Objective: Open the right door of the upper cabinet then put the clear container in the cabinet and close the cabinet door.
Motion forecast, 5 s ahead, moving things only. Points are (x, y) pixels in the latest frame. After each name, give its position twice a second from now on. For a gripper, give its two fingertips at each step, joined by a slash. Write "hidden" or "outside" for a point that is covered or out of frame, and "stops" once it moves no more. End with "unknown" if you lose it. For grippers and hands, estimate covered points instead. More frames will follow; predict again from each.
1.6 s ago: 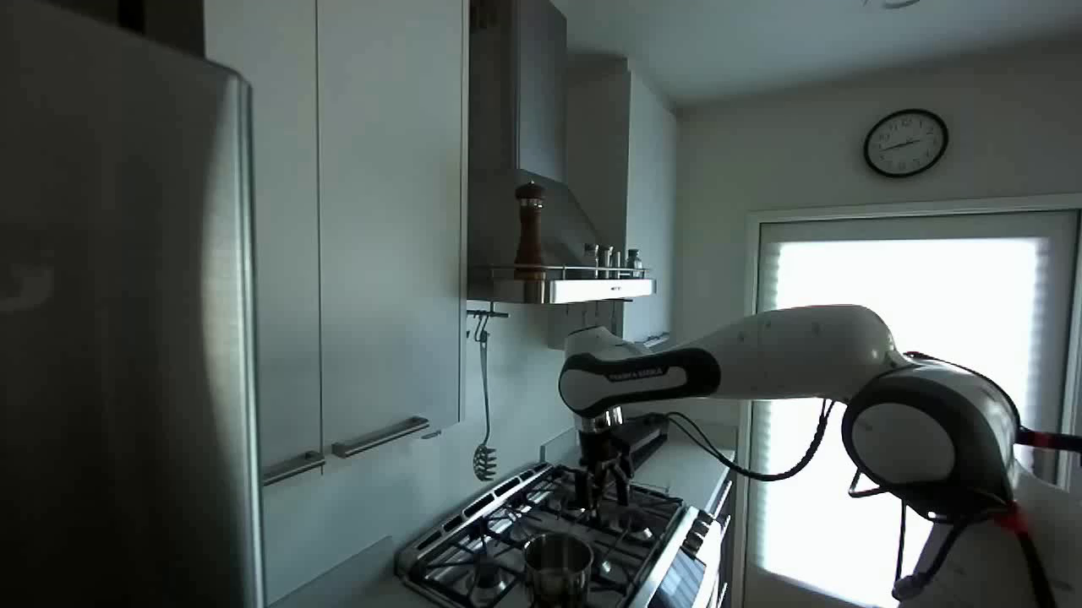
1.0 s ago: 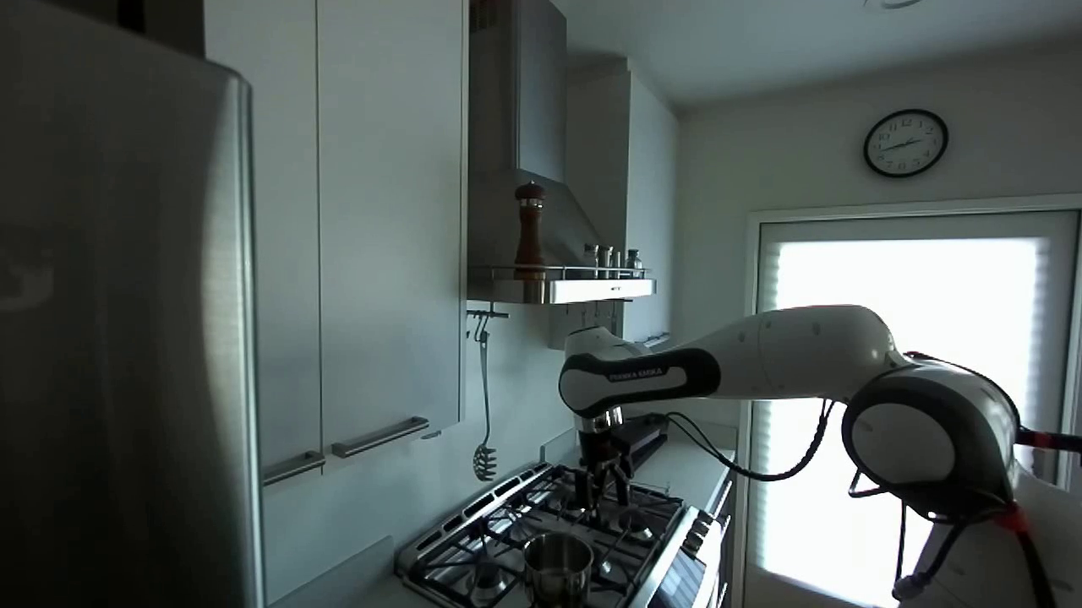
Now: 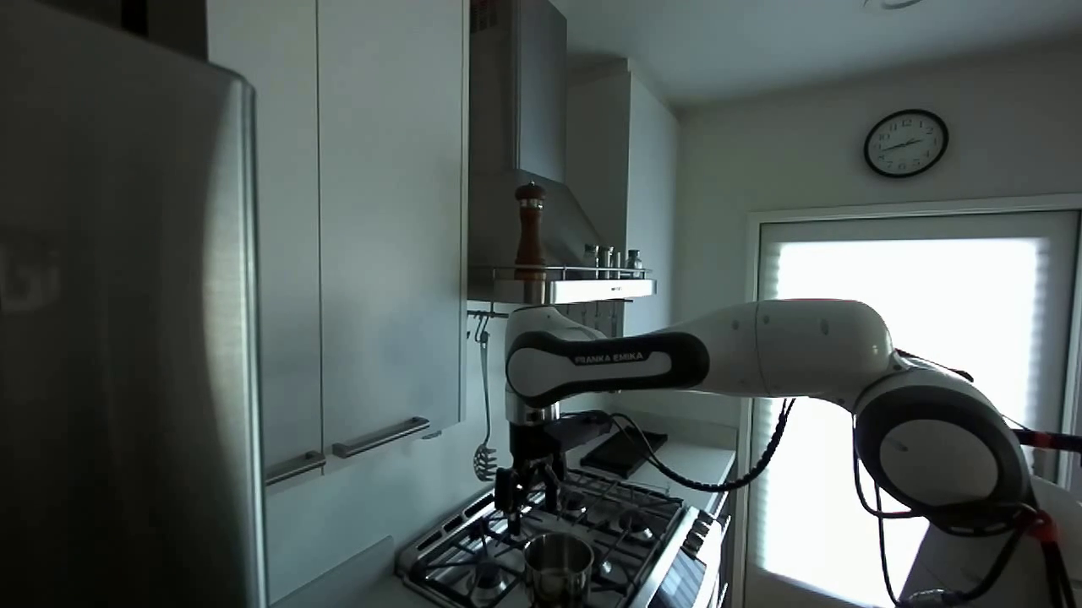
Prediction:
gripper: (551, 510)/(517, 532) (535, 507)/(495, 522) (480, 496)/(430, 490) (455, 487)/(405, 473) (426, 465)/(381, 440) (410, 468)/(369, 435) (403, 474)/(366, 437) (397, 475)/(364, 434) (396, 481)/(364, 440) (398, 483)/(366, 442) (418, 478)/(381, 442)

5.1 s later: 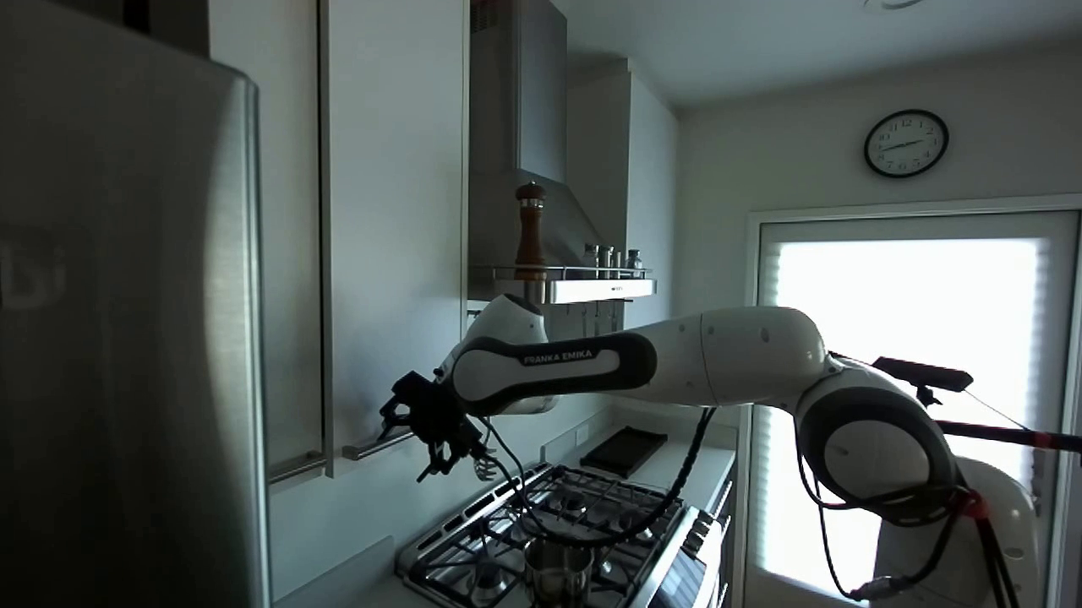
white cabinet door: (397, 223) (403, 226) (414, 229) (428, 234) (439, 235) (448, 236) (460, 235) (474, 233) (482, 230) stops
gripper: (420, 477)/(383, 443) (435, 474)/(394, 446) (455, 475)/(410, 452) (474, 473)/(429, 453) (504, 472)/(458, 454) (504, 471)/(459, 453) (516, 461)/(471, 444) (537, 462)/(493, 447) (542, 456)/(499, 442) (551, 452)/(510, 437) (549, 431)/(511, 413)

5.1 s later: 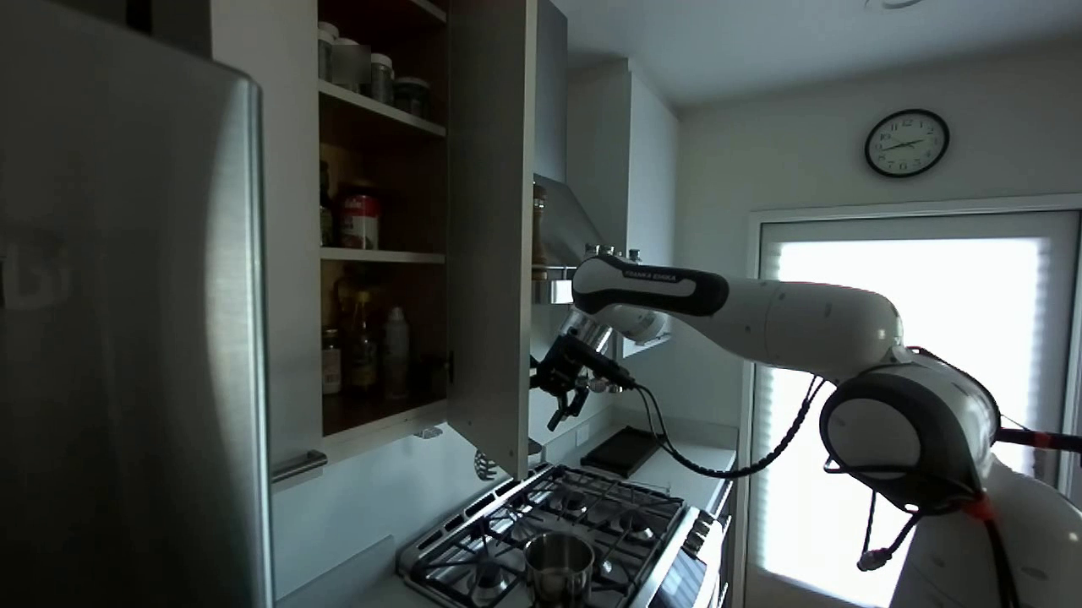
gripper: (550, 429)/(513, 411) (564, 418)/(529, 400) (570, 441)/(535, 422) (572, 480)/(538, 461) (570, 493)/(536, 473) (571, 506)/(537, 487) (580, 551)/(551, 540) (583, 588)/(561, 585) (580, 592)/(559, 591) outside outside

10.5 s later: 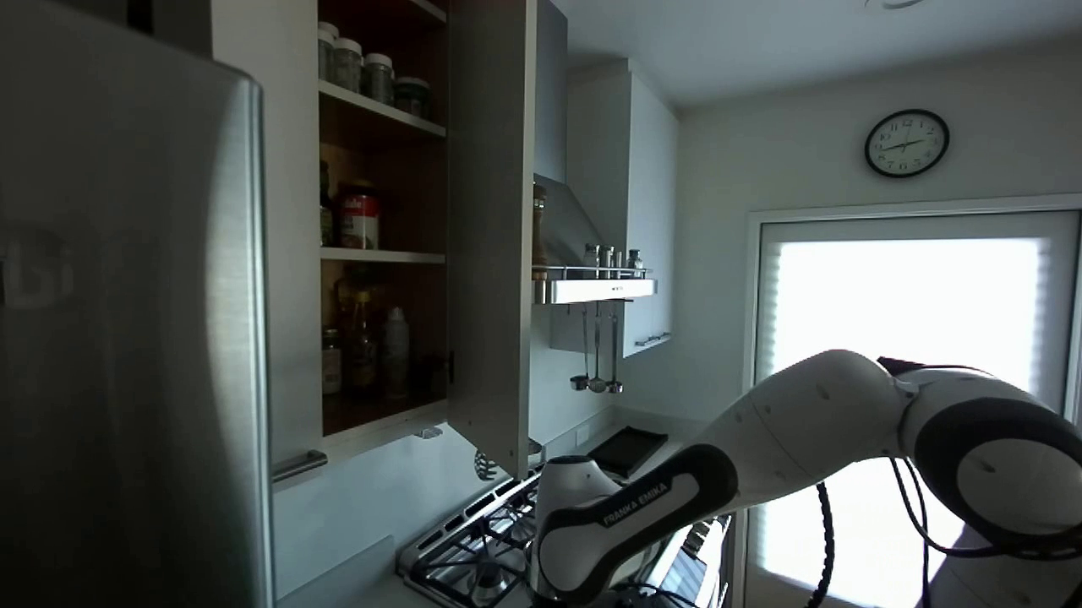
clear plastic container: hidden hidden hidden hidden hidden hidden (376, 602) (372, 579) (369, 556) (369, 520) (373, 461)
gripper: outside outside outside outside outside outside outside (429, 571)/(423, 571) (420, 550)/(413, 550) (418, 514)/(411, 513) (419, 461)/(414, 459)

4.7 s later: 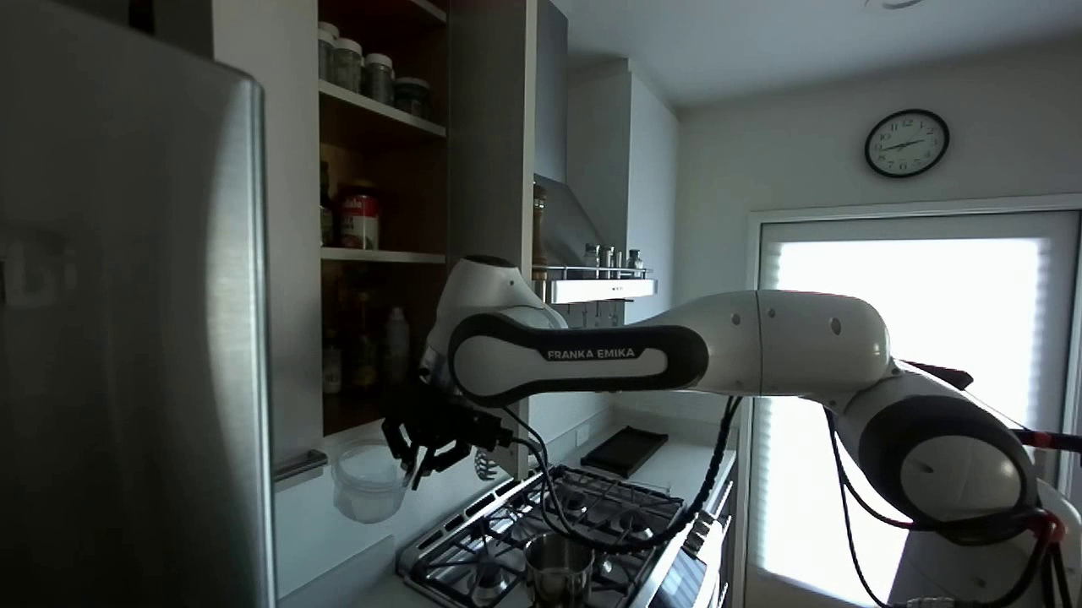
clear plastic container: (369, 481) (377, 445) (375, 439) (371, 415) (360, 400) stops
gripper: (415, 484)/(409, 482) (419, 453)/(414, 451) (417, 448)/(412, 446) (410, 424)/(406, 421) (397, 413)/(393, 410) (388, 408)/(384, 405) (381, 406)/(375, 402) (386, 412)/(361, 393) (388, 398)/(352, 366) (396, 375)/(360, 341) (424, 368)/(386, 333)

